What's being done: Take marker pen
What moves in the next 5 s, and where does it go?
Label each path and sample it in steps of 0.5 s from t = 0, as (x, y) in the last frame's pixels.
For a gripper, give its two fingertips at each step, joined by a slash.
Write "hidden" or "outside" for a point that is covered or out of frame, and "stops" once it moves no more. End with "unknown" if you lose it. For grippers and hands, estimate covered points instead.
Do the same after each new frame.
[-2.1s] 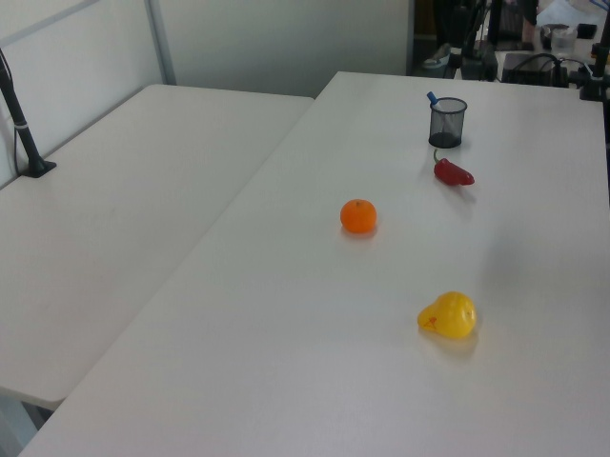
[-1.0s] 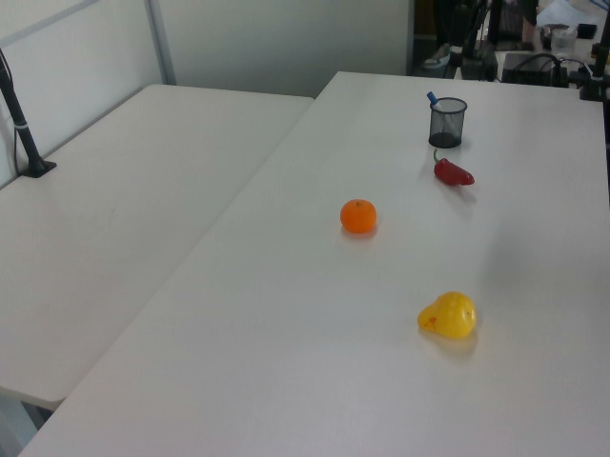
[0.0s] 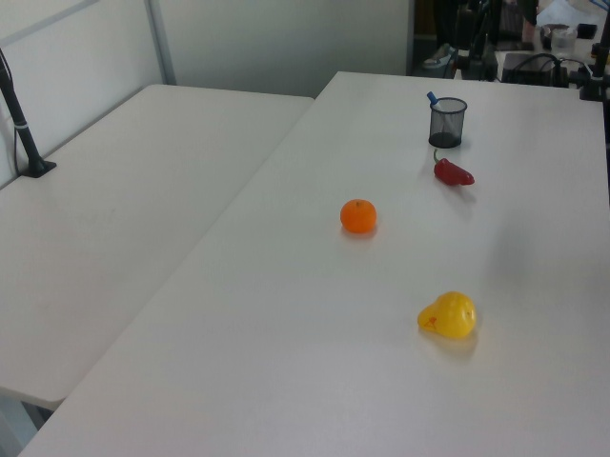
blue and white marker pen: (443, 116) (443, 116) (443, 116) (443, 116) (443, 116) (443, 116) (443, 116) (443, 116) (444, 114) (444, 101) (446, 68)
gripper: (476, 54)/(462, 68) (477, 50)/(469, 64) (488, 41)/(481, 55) (494, 33)/(482, 46) (471, 35)/(454, 48) (456, 52)/(437, 67) (443, 79)/(427, 94) (437, 94)/(426, 105) (431, 98)/(428, 102) (431, 82)/(428, 85) (435, 44)/(431, 46)

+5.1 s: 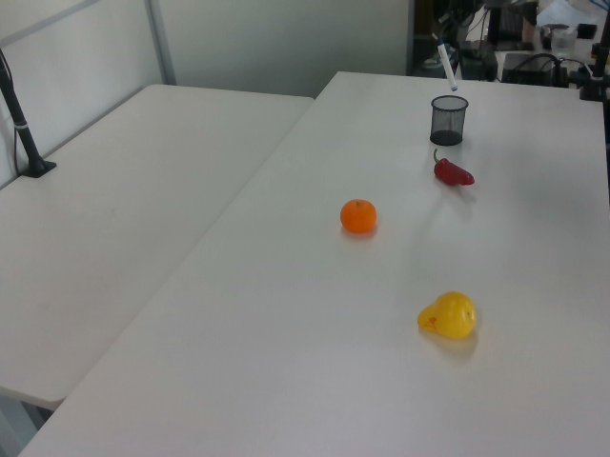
blue and white marker pen: (446, 63) (441, 76) (445, 128) (463, 195) (467, 238) (457, 250) (454, 258) stops
gripper: (435, 41)/(431, 44) (425, 50)/(422, 51) (419, 109)/(416, 111) (439, 186)/(437, 190) (438, 229)/(436, 233) (426, 240)/(423, 244) (424, 244)/(421, 250) (425, 235)/(417, 254) (434, 192)/(421, 219) (460, 121)/(441, 145) (504, 47)/(484, 61)

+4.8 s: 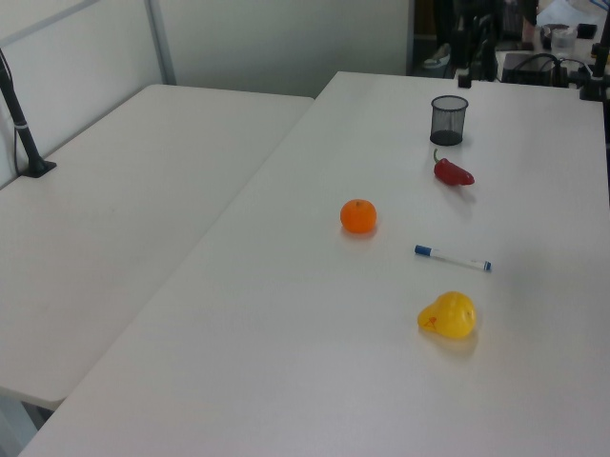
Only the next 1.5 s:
gripper: (485, 70)/(463, 88) (504, 30)/(485, 40) (472, 50)/(459, 63) (474, 56)/(460, 70)

